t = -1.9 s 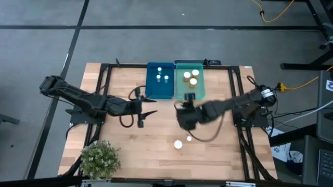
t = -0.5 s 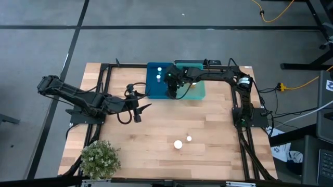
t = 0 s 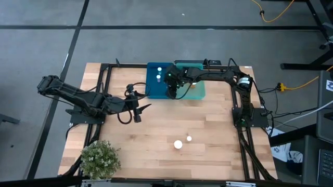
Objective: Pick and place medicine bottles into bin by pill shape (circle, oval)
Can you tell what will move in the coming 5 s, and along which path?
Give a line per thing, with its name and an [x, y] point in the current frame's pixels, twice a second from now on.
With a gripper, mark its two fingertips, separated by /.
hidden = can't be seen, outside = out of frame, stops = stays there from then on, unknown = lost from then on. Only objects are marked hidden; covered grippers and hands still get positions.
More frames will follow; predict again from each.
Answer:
robot's right gripper: [167, 90]/[169, 85] [171, 88]/[173, 83] [192, 109]/[193, 103] [200, 134]/[201, 127] [195, 145]/[196, 138] [196, 150]/[196, 140] [194, 148]/[195, 139] [201, 137]/[202, 128] [211, 124]/[213, 116] [198, 143]/[199, 134] [196, 144]/[196, 135]

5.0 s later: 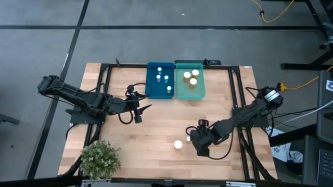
small white-capped vial: [189, 139] hidden hidden hidden hidden hidden hidden [161, 89] [163, 87] [163, 92] [163, 93]
robot's left gripper: [150, 96]/[152, 104] [150, 96]/[152, 104] [150, 96]/[152, 104] [150, 96]/[152, 104] [150, 96]/[152, 104] [150, 96]/[152, 104] [144, 85]/[148, 92] stops
robot's right gripper: [196, 144]/[196, 135] [193, 143]/[192, 134] [189, 143]/[188, 135] [188, 142]/[188, 136] [188, 142]/[188, 137] [181, 128]/[181, 123] [162, 95]/[163, 91] [161, 85]/[162, 82] [163, 88]/[164, 84] [162, 91]/[163, 88] [162, 93]/[164, 87]

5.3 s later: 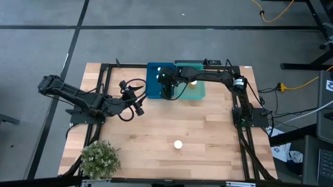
robot's right gripper: [162, 92]/[164, 86] [179, 111]/[179, 104] [202, 139]/[201, 133] [197, 157]/[196, 151] [194, 156]/[193, 149] [199, 157]/[197, 147] [207, 147]/[205, 137] [202, 150]/[200, 140] [187, 149]/[185, 139] [180, 151]/[177, 142] [177, 152]/[174, 142]

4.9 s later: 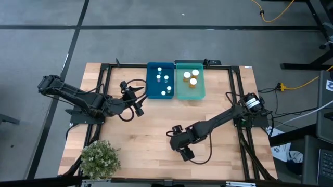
robot's left gripper: [144, 88]/[148, 94] [144, 88]/[148, 94] [144, 88]/[148, 94] [144, 88]/[148, 94] [144, 88]/[148, 94] [144, 88]/[148, 94] [144, 88]/[148, 94] [144, 87]/[149, 94] [142, 84]/[146, 91] [140, 83]/[145, 90] [131, 87]/[136, 92]
robot's right gripper: [177, 152]/[174, 142] [177, 150]/[174, 143] [183, 129]/[180, 122] [185, 85]/[187, 78] [183, 90]/[185, 84] [183, 92]/[186, 85] [179, 83]/[183, 76] [178, 80]/[183, 74] [195, 85]/[201, 78] [205, 96]/[208, 90] [207, 99]/[211, 94]

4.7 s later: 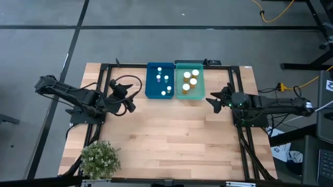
robot's right gripper: [206, 98]/[210, 93] [207, 99]/[211, 94] [208, 96]/[213, 91] [213, 93]/[219, 88] [216, 93]/[222, 88] [211, 98]/[215, 91] stops

